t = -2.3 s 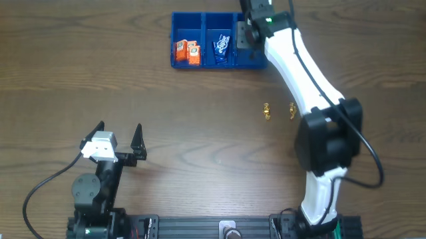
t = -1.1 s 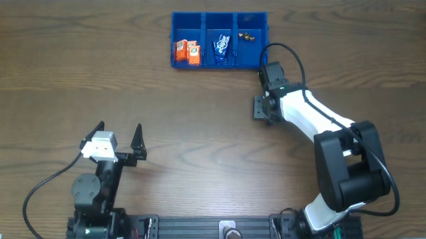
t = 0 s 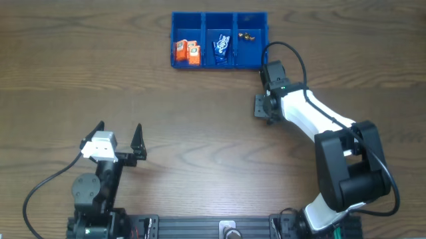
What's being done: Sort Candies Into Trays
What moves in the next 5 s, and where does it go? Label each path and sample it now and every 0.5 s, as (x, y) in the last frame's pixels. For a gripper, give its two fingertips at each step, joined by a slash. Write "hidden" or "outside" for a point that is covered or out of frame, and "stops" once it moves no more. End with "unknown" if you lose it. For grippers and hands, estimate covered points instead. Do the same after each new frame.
robot's right gripper: (262, 106)/(271, 107) (264, 106)/(269, 106) (260, 97)/(265, 97) (250, 3)/(255, 3) (244, 21)/(256, 21) (264, 28)/(287, 28) (283, 94)/(303, 95) (281, 104)/(299, 105) (288, 104)/(304, 106) (288, 105)/(302, 107) (290, 107)/(297, 108)

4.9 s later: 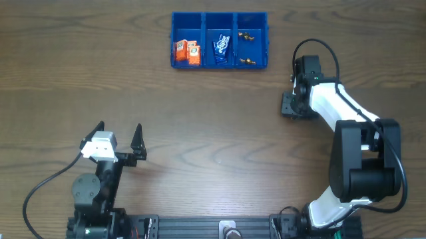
robot's right gripper: (289, 107)/(299, 108) (283, 105)/(287, 106) (257, 16)/(262, 17) (245, 23)/(259, 23) (245, 23)/(273, 24) (335, 55)/(382, 65) (314, 110)/(354, 112) (293, 117)/(330, 114) (289, 121)/(323, 118) stops

